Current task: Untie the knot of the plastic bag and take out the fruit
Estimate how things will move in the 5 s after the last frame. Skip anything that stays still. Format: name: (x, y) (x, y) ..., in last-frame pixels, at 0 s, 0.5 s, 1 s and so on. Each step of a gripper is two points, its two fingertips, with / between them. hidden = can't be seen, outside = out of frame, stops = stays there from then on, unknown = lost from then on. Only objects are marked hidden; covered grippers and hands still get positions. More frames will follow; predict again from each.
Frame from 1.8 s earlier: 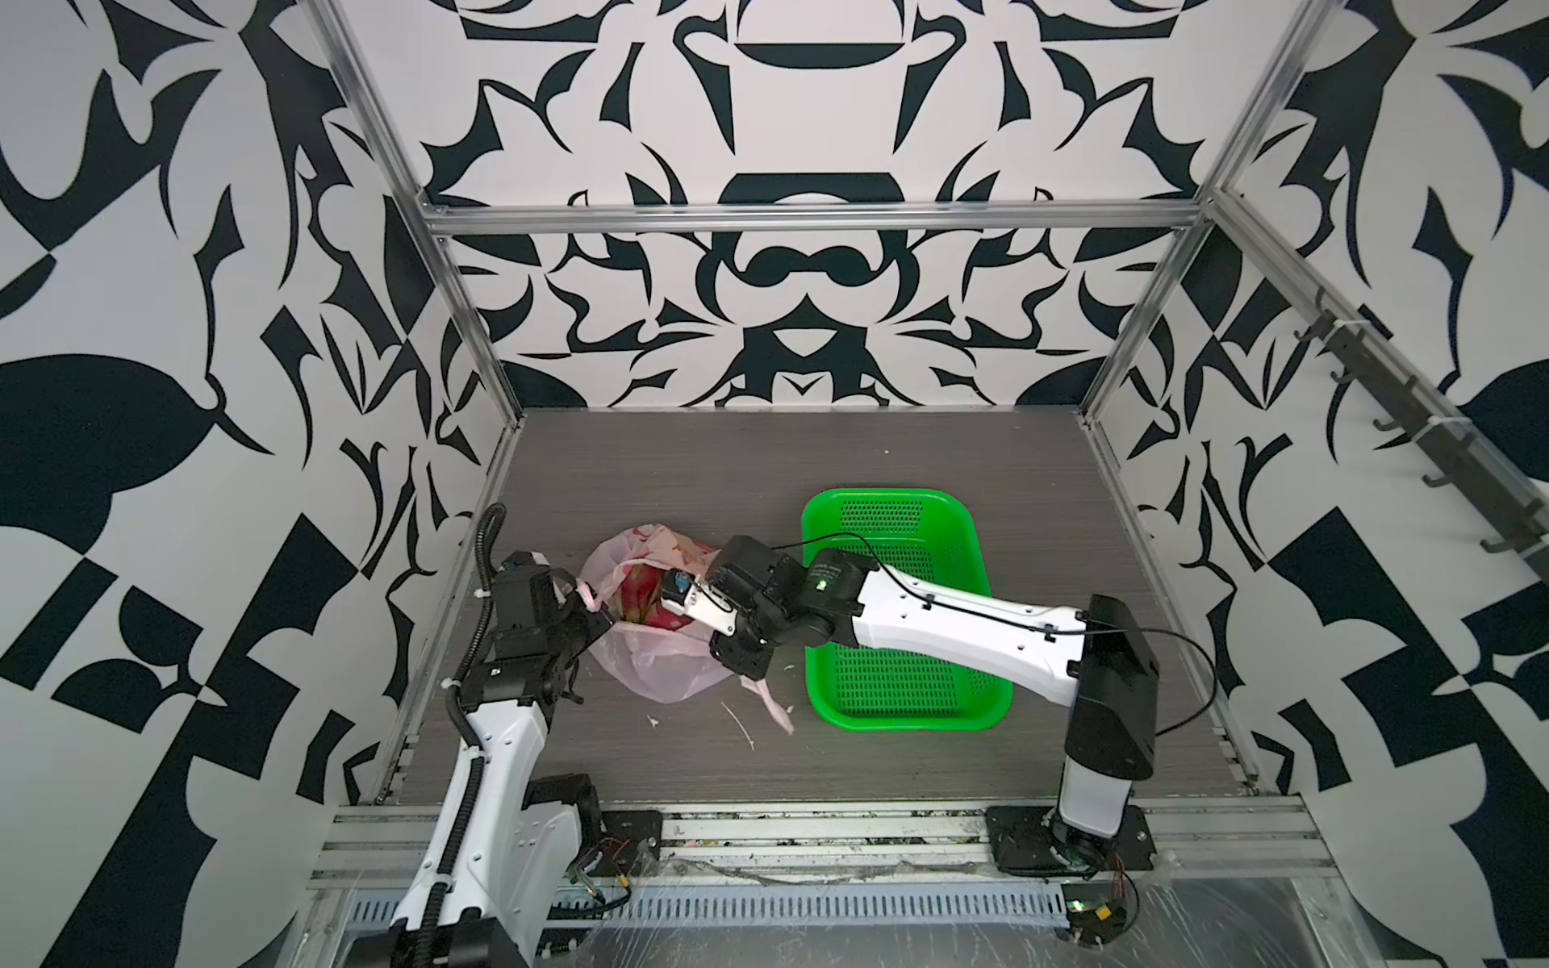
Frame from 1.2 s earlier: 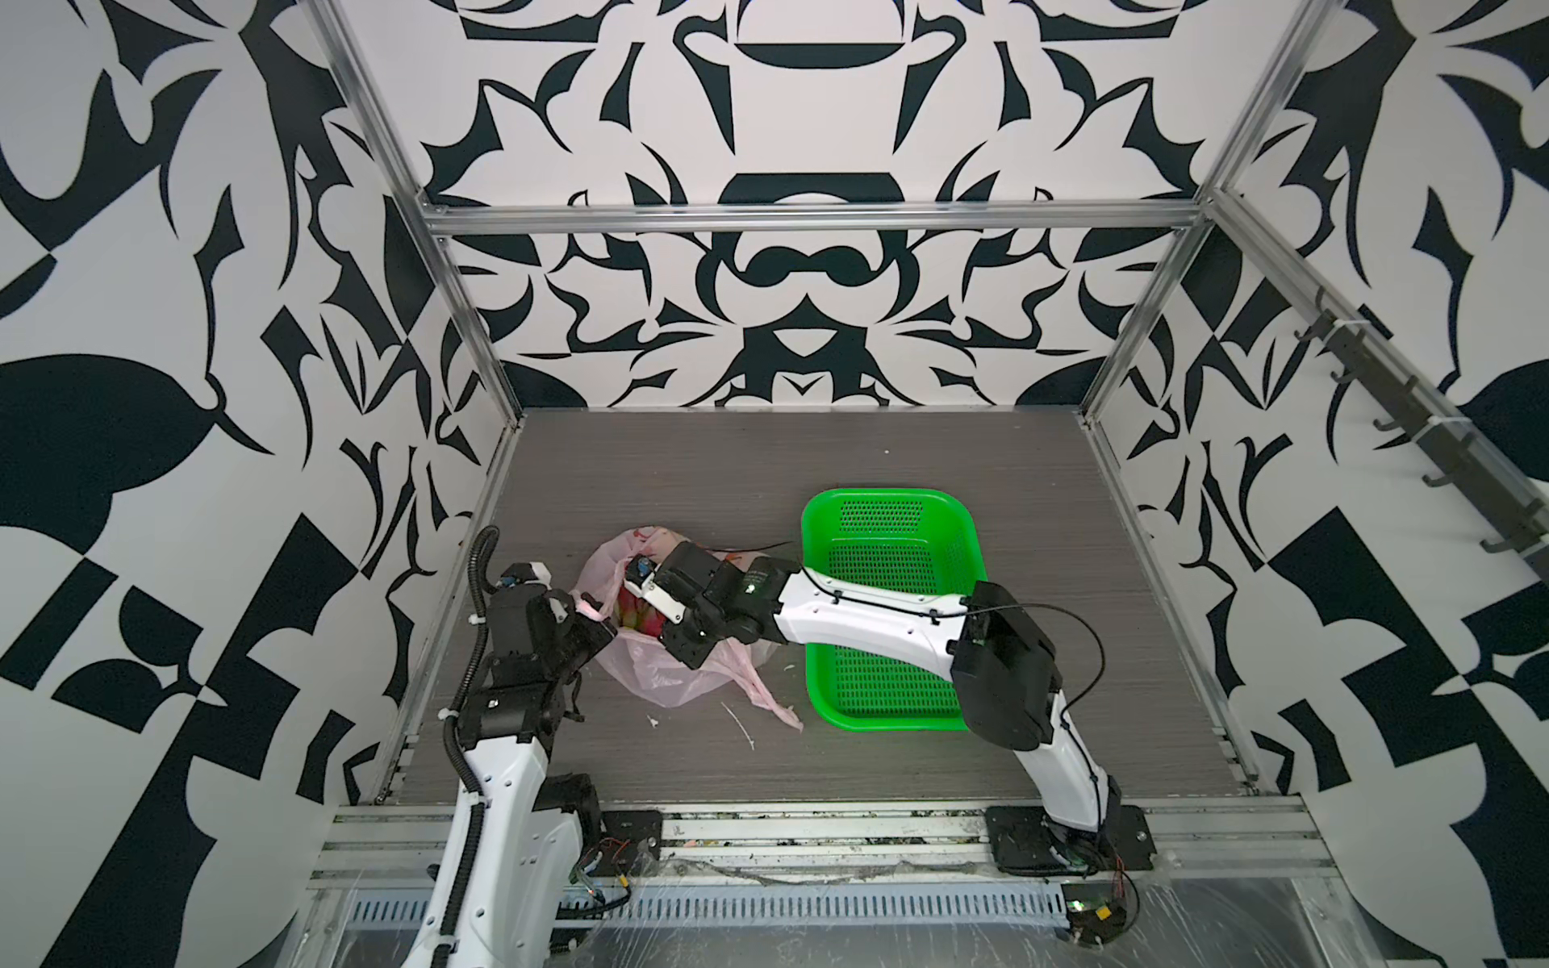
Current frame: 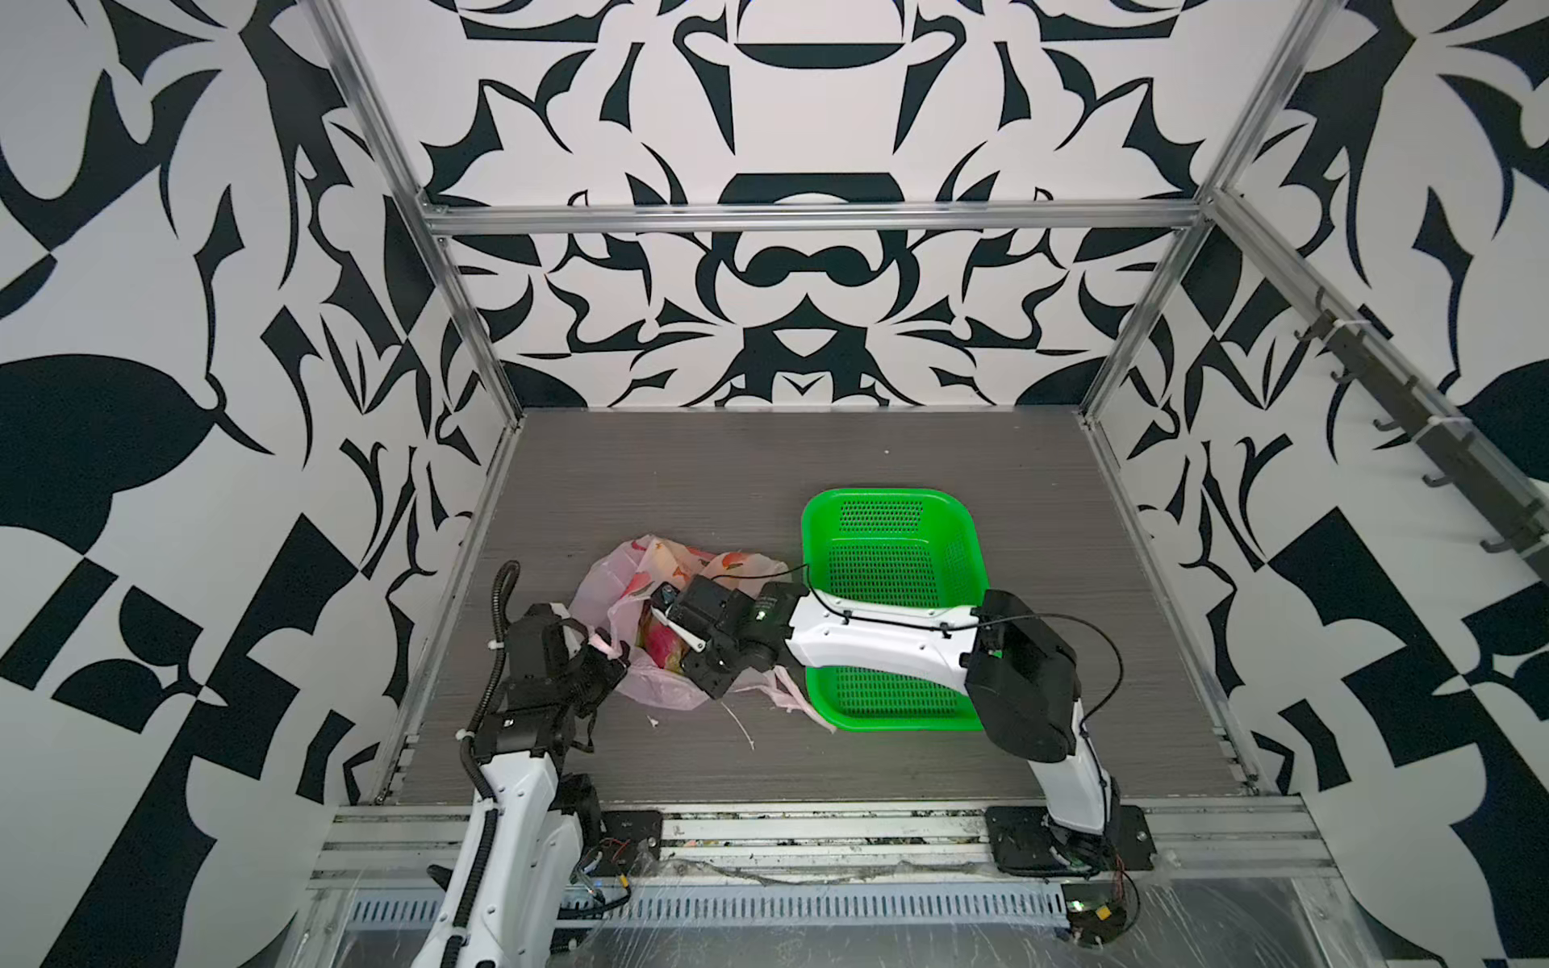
robot's right gripper: (692, 675)/(710, 653) (676, 645)/(713, 625) (667, 640)/(713, 624) (653, 633)/(709, 616) (649, 641)/(700, 624) (650, 645)/(704, 627) (651, 646)/(705, 628) (652, 643)/(697, 628) (654, 641)/(697, 626) (650, 631)/(693, 615) (648, 621)/(691, 604)

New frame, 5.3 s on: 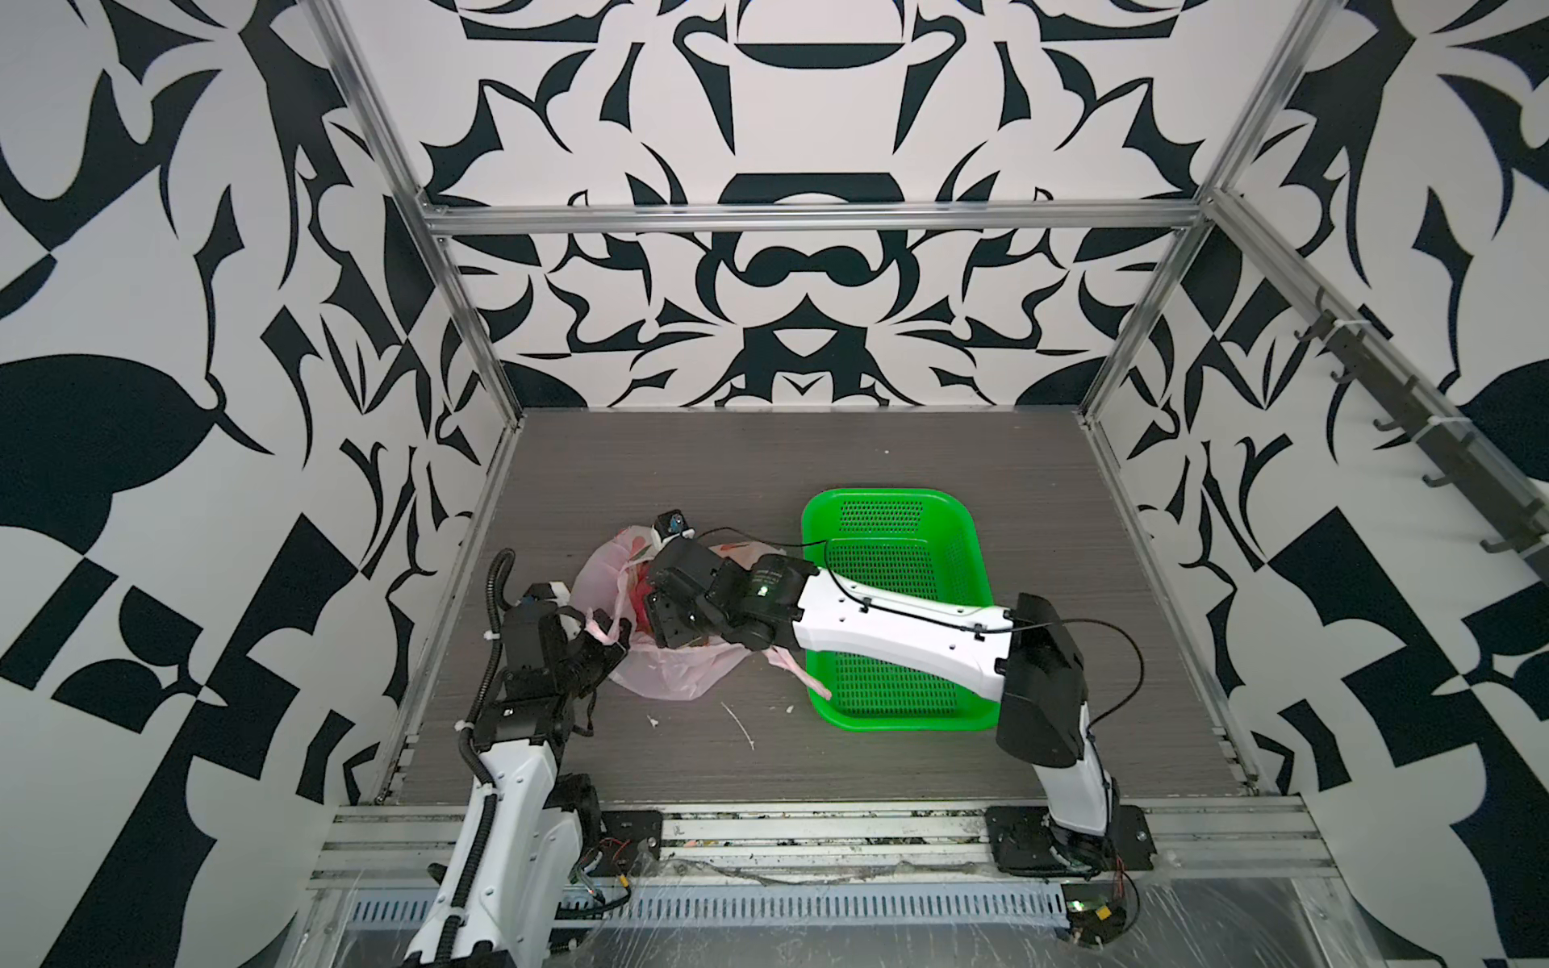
dragon fruit: (658, 612) (658, 610) (667, 610) (685, 612) (727, 595) (795, 565) (854, 543) (862, 546) (855, 555) (850, 561) (848, 567)
robot's left gripper: (627, 623)/(627, 623) (624, 606)/(624, 605) (621, 595)/(622, 594) stops
robot's right gripper: (648, 613)/(691, 595) (649, 625)/(690, 604) (663, 631)/(704, 607) (683, 636)/(722, 610) (724, 619)/(764, 593) (803, 566)/(844, 551) (850, 552)/(891, 545) (851, 554)/(891, 553) (844, 562)/(882, 564) (840, 562)/(878, 565) (836, 574)/(872, 577)

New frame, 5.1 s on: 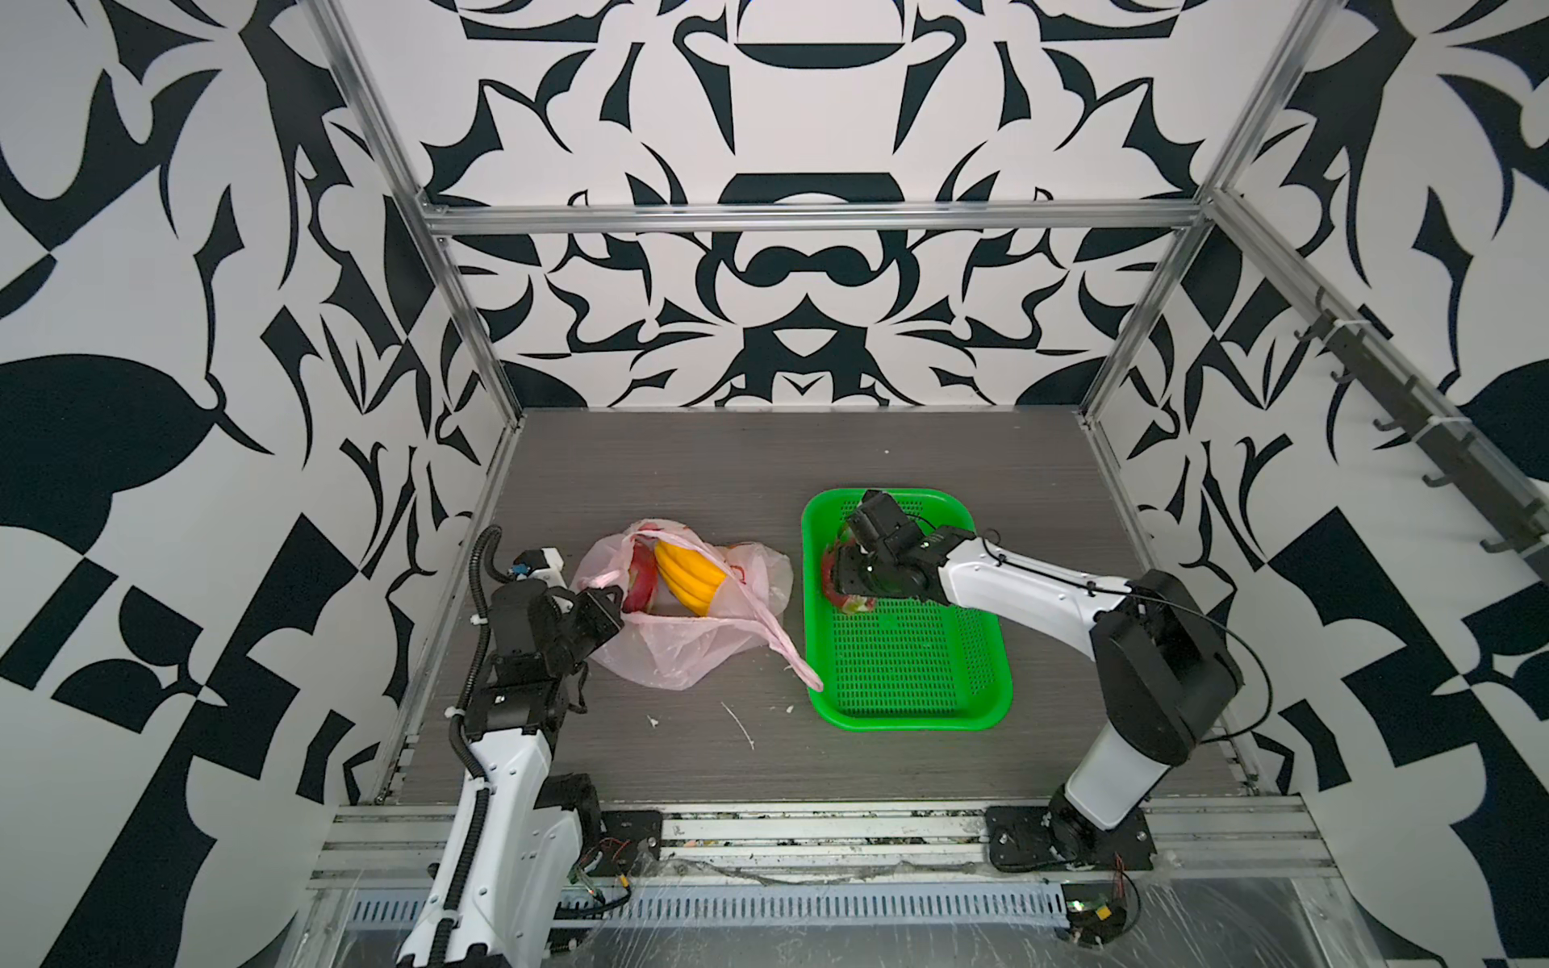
robot's right gripper: (835, 573)/(872, 576) (834, 569)/(870, 572) (829, 570)/(875, 573) (831, 564)/(882, 568) (837, 554)/(883, 555) (700, 576)/(737, 553) (671, 614)/(697, 595) (694, 659)/(720, 639) (680, 635)/(707, 608) (664, 596)/(691, 565) (668, 583)/(696, 552)

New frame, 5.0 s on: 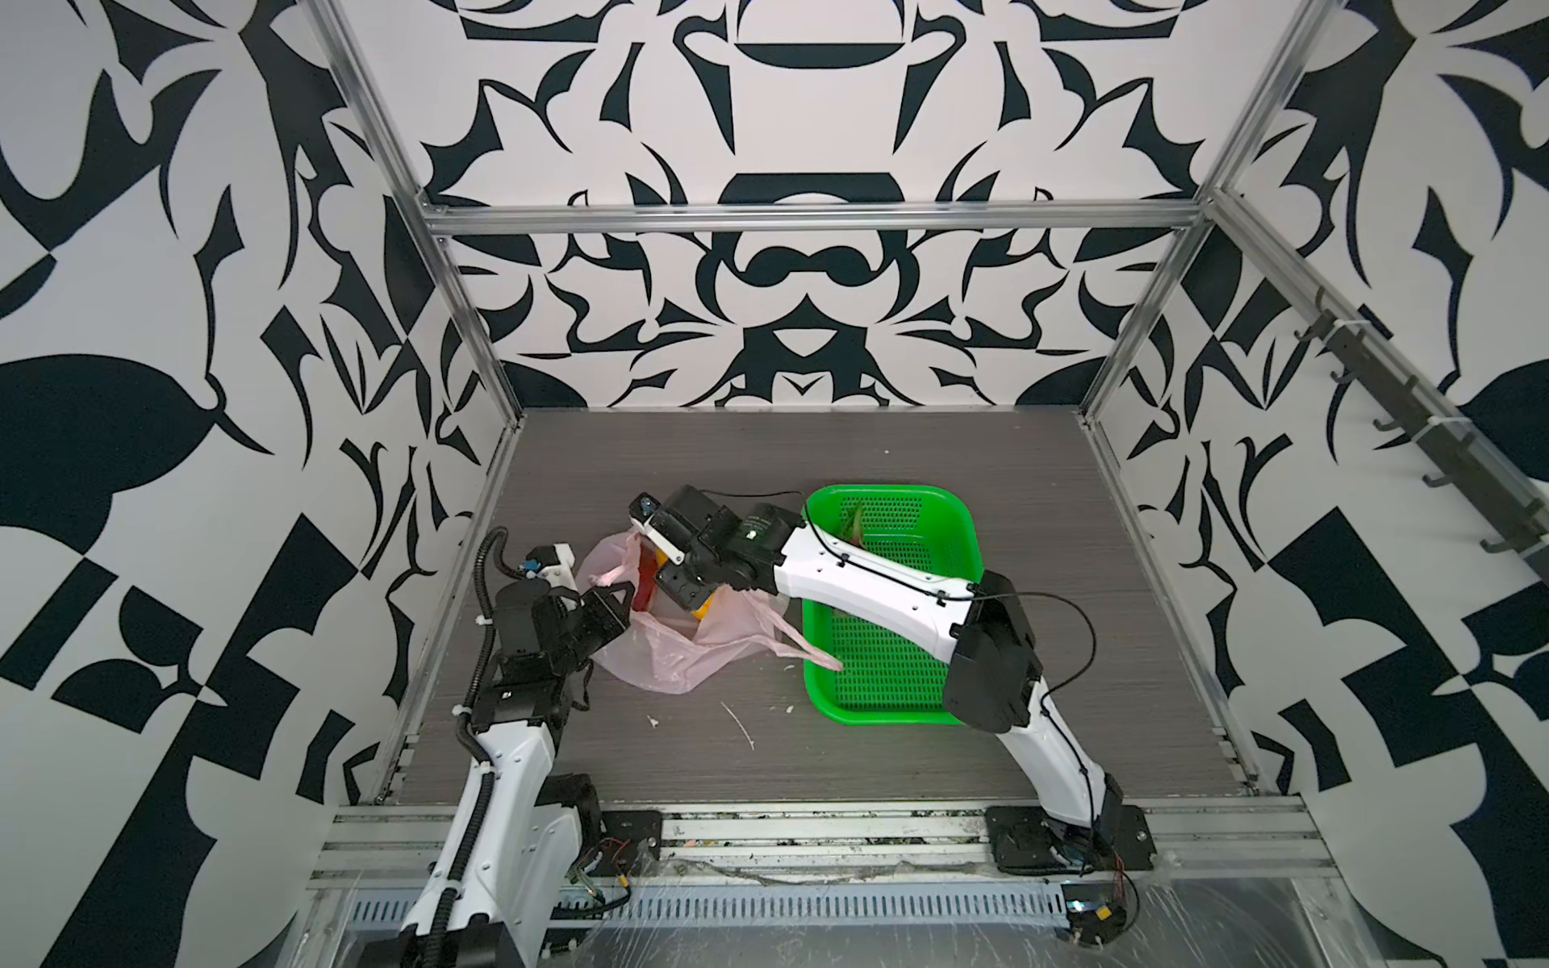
robot's left gripper: (630, 586)/(630, 586) (631, 567)/(632, 566) (643, 567)/(644, 567) (644, 577)/(645, 576) (645, 586)/(645, 586) (649, 587)/(649, 587) (649, 587)/(650, 587) (647, 586)/(648, 586) (637, 570)/(638, 570) (624, 552)/(625, 551) (623, 548)/(624, 548)
robot's right gripper: (667, 582)/(696, 551) (675, 578)/(703, 551) (680, 576)/(708, 550) (683, 584)/(710, 558) (681, 588)/(706, 563) (680, 593)/(705, 568) (685, 604)/(705, 583) (687, 598)/(702, 584) (687, 604)/(701, 589) (688, 621)/(702, 605) (684, 622)/(698, 605)

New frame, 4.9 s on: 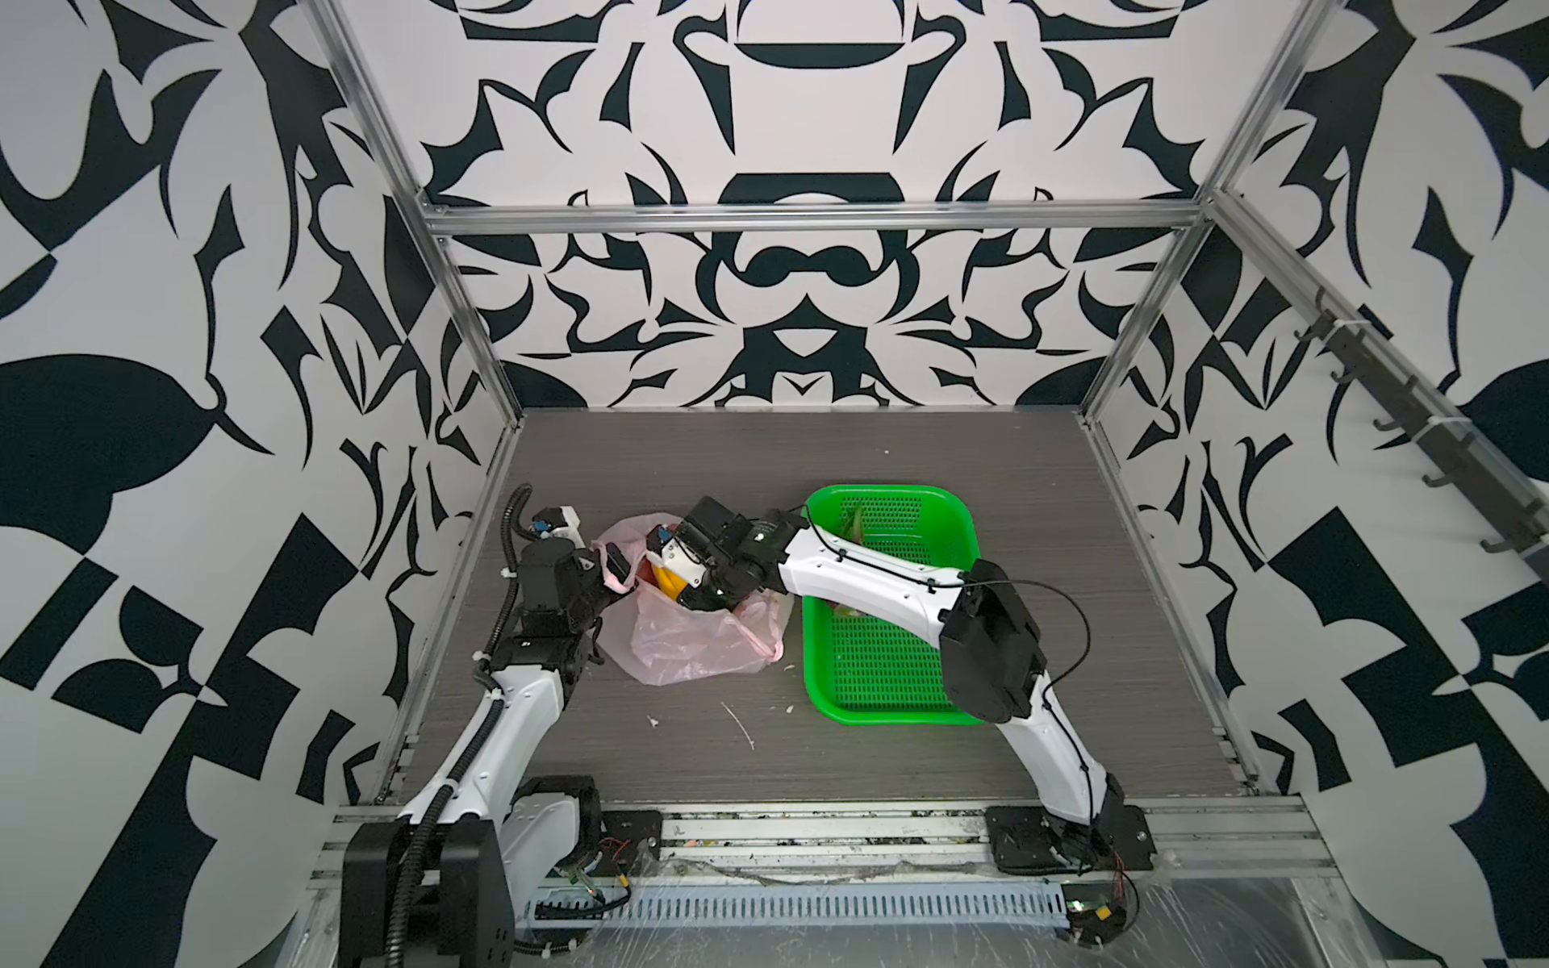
bunch of yellow bananas: (687, 581) (682, 576) (679, 558) (680, 545) (675, 529) (663, 509) (649, 491) (644, 477) (636, 450) (701, 440) (812, 463)
robot's right gripper: (684, 621)/(697, 604) (682, 622)/(695, 604) (678, 615)/(691, 597) (679, 590)/(694, 572) (672, 567)/(688, 549) (646, 546)/(664, 530) (626, 524)/(645, 510) (621, 512)/(640, 498) (615, 490)/(636, 475) (689, 459)/(712, 443) (804, 501)/(827, 486)

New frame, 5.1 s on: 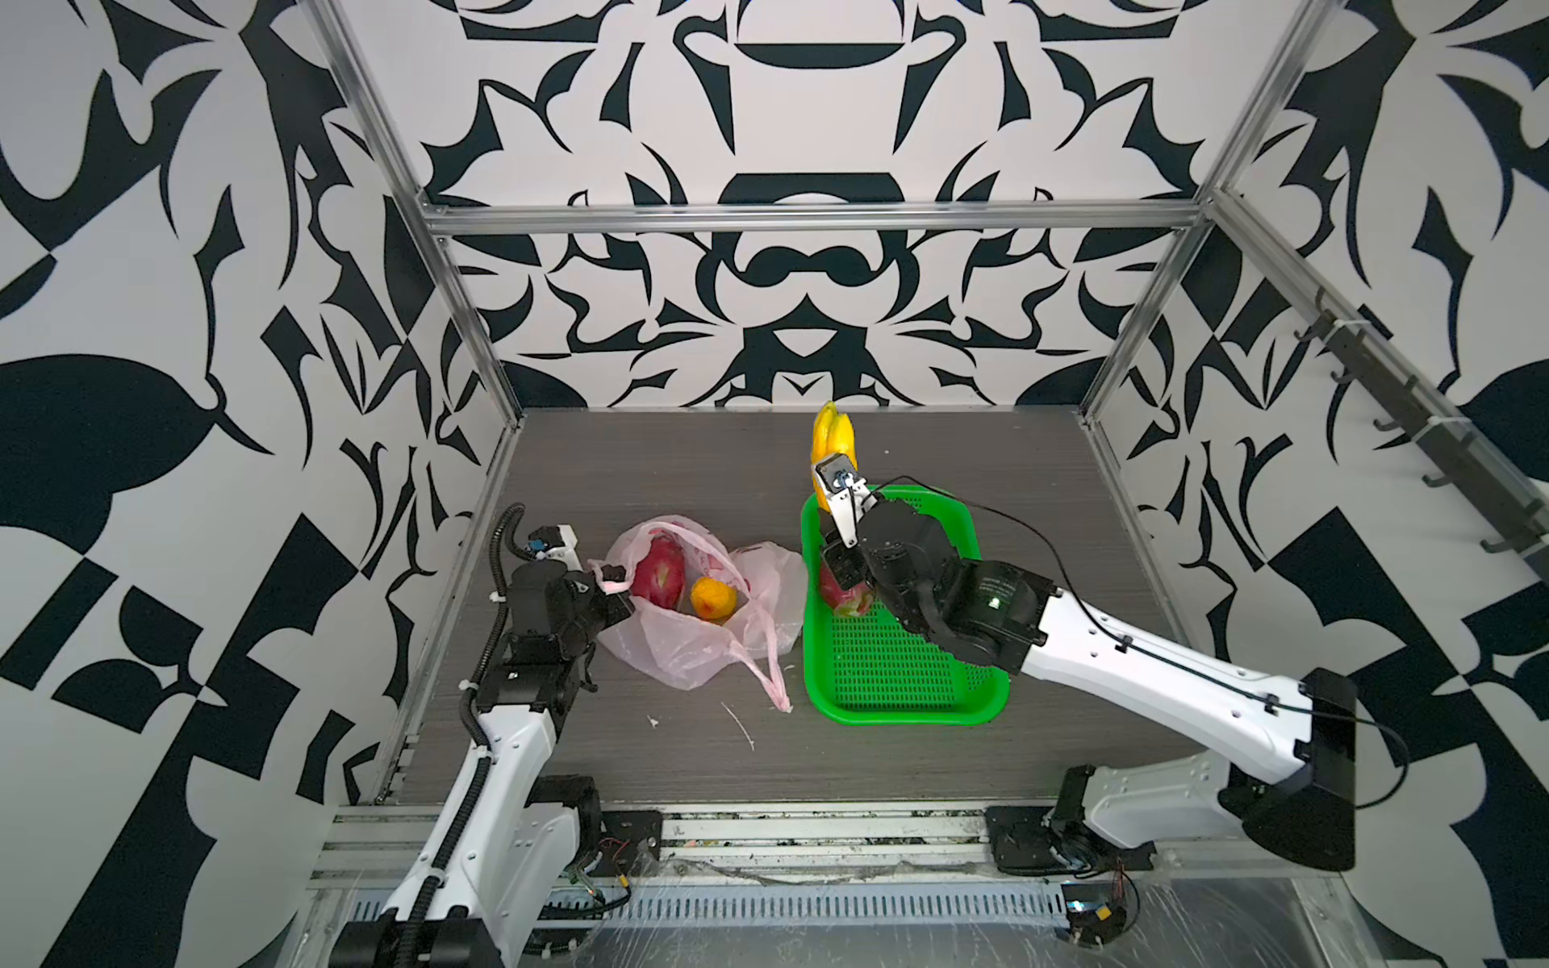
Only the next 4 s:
bunch of yellow bananas: (842, 469) (877, 523) (895, 566) (898, 584) (900, 601) (898, 610) stops
robot's right gripper: (821, 510)/(845, 496) (849, 550)/(871, 535) (866, 587)/(888, 573) (869, 605)/(890, 594) (878, 617)/(900, 607) (880, 630)/(901, 620) (876, 635)/(901, 622) (868, 640)/(900, 623) (856, 632)/(892, 614)

